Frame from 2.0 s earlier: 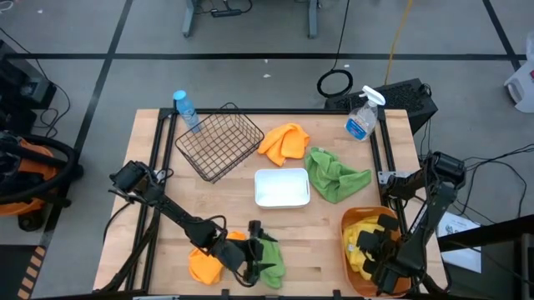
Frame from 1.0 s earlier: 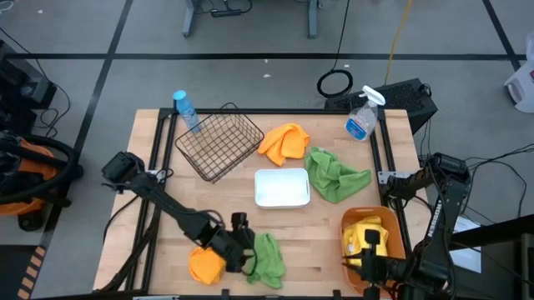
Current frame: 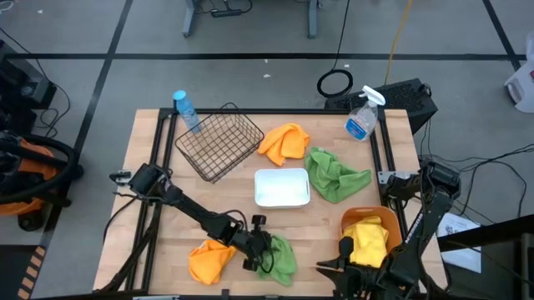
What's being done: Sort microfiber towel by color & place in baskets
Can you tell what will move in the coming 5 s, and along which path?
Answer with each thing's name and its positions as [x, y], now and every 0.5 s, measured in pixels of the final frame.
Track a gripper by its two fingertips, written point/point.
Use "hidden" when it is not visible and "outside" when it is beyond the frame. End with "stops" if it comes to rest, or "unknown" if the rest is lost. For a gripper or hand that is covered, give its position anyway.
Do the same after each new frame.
small green towel: [275, 259] [279, 232] [276, 229] [272, 227] [267, 230] [263, 232] [260, 231] [263, 227] [257, 209] [244, 183] [236, 153]
robot's left gripper: [270, 244]/[269, 246] [269, 222]/[269, 223] [262, 206]/[262, 207] [261, 210]/[261, 211] [258, 225]/[257, 226] [252, 222]/[252, 234] [260, 220]/[258, 240] [263, 222]/[262, 223] [250, 202]/[250, 203] [236, 179]/[236, 181] [226, 149]/[227, 151]
robot's right gripper: [317, 268]/[317, 264] [296, 235]/[298, 232] [279, 229]/[288, 211] [268, 224]/[281, 203] [263, 231]/[265, 225] [264, 230]/[264, 230] [264, 228]/[264, 228] [262, 225]/[263, 224] [263, 221]/[267, 205] [279, 213]/[284, 196] [281, 212]/[284, 197]

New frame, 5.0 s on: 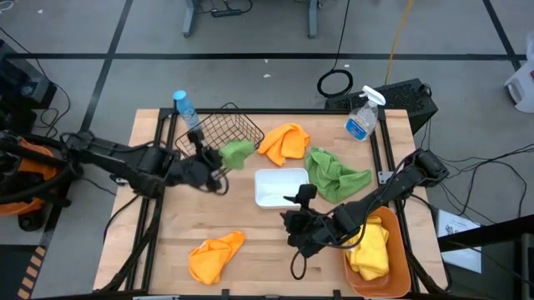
small green towel: [236, 153] [234, 147] [232, 140] [232, 142] [231, 144] [231, 143] [229, 143] stops
robot's left gripper: [226, 149]/[227, 151] [225, 133]/[225, 134] [223, 128]/[223, 129] [230, 138]/[230, 139] [231, 136]/[233, 139] [229, 135]/[235, 143] [227, 127]/[234, 136] [226, 123]/[232, 133] [236, 136]/[240, 145] [243, 163]/[244, 168] [243, 186]/[244, 190]
robot's right gripper: [281, 212]/[284, 197] [280, 203]/[282, 190] [279, 195]/[282, 183] [281, 206]/[284, 193] [282, 206]/[284, 194] [282, 206]/[285, 193] [283, 205]/[286, 193] [283, 205]/[286, 193] [297, 195]/[300, 184] [315, 187]/[319, 175] [329, 177]/[338, 161]

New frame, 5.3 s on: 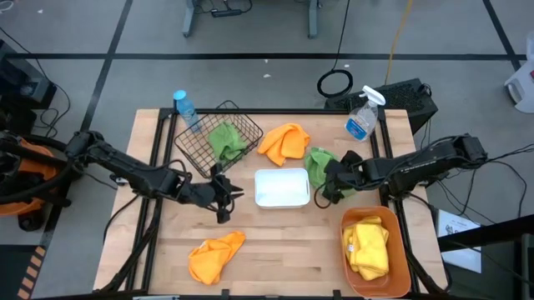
large green towel: [333, 174] [330, 173] [328, 172] [318, 160] [303, 161] [293, 171] [287, 179] [288, 196] stops
robot's left gripper: [243, 190]/[244, 194] [243, 191]/[243, 195] [242, 191]/[243, 195] [252, 188]/[252, 191] [271, 175]/[274, 186] [280, 177]/[284, 192] [273, 164]/[280, 177] [278, 175]/[280, 189] [259, 198]/[259, 213] [267, 189]/[272, 209] [287, 191]/[289, 210]
robot's right gripper: [325, 183]/[334, 167] [323, 187]/[332, 173] [326, 180]/[327, 178] [323, 163]/[323, 163] [310, 158]/[310, 158] [290, 172]/[290, 172] [280, 186]/[280, 186] [281, 198]/[281, 198] stops

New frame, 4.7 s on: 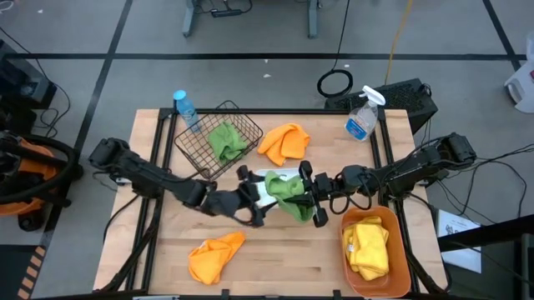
large green towel: [290, 196] [290, 199] [272, 197] [255, 194] [245, 206] [240, 217] [238, 219] [238, 219] [242, 218] [245, 215] [246, 213]
robot's left gripper: [272, 179]/[279, 202] [287, 197]/[288, 204] [262, 196]/[262, 197] [246, 187]/[246, 188] [242, 197]/[242, 197] [236, 215]/[235, 216] [236, 221]/[235, 223] [234, 220]/[232, 227] [228, 209]/[229, 225] [235, 210]/[238, 226] [238, 205]/[243, 225]
robot's right gripper: [283, 198]/[283, 198] [282, 199]/[282, 198] [288, 194]/[288, 185] [284, 220]/[282, 203] [248, 221]/[249, 210] [241, 219]/[242, 200] [239, 222]/[238, 210] [243, 222]/[243, 221] [249, 225]/[249, 224] [248, 212]/[248, 211] [248, 212]/[248, 211]

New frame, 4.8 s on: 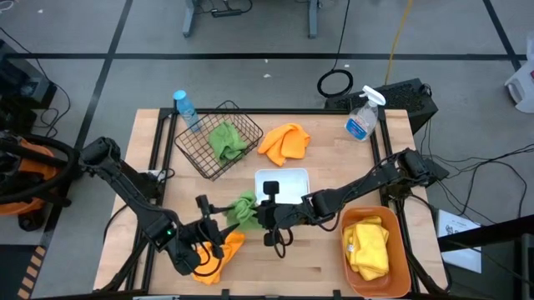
large green towel: [245, 212] [247, 215] [250, 222] [238, 187] [214, 126] [214, 145] [215, 150] stops
robot's left gripper: [235, 207]/[240, 223] [243, 211]/[246, 231] [247, 221]/[247, 223] [226, 184]/[226, 185] [203, 121]/[203, 121] [209, 144]/[209, 144] [209, 145]/[211, 151] [203, 138]/[208, 148] [209, 145]/[211, 150] [210, 151]/[210, 152] [213, 145]/[213, 146]
robot's right gripper: [248, 211]/[248, 211] [249, 212]/[249, 211] [253, 220]/[252, 215] [283, 224]/[282, 209] [291, 233]/[289, 220] [290, 231]/[289, 220] [290, 230]/[289, 220] [289, 227]/[288, 217] [281, 219]/[280, 209] [278, 212]/[278, 202] [278, 212]/[278, 202]

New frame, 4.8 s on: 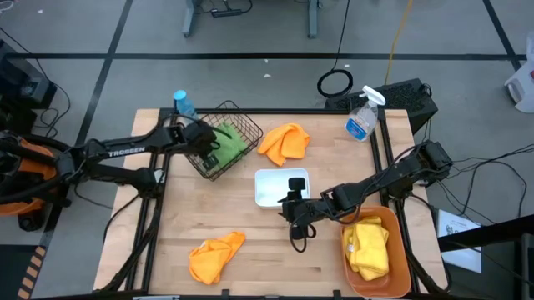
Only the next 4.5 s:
orange towel: [285, 142] [285, 142] [285, 142] [285, 142] [284, 143] [284, 143] [283, 144] [283, 144] [283, 140] [280, 171]
robot's left gripper: [212, 148]/[212, 149] [210, 148]/[211, 149] [209, 138]/[213, 142] [212, 146]/[213, 148] [213, 139]/[214, 140] [231, 159]/[232, 161] [234, 163]/[235, 165] [234, 164]/[235, 166] [238, 158]/[239, 160] [248, 158]/[250, 168]
robot's right gripper: [278, 212]/[278, 202] [278, 212]/[278, 202] [279, 212]/[278, 202] [278, 207]/[277, 197] [278, 171]/[278, 162] [290, 134]/[293, 123] [286, 133]/[290, 121] [287, 131]/[287, 131] [283, 131]/[283, 131] [281, 166]/[281, 166]

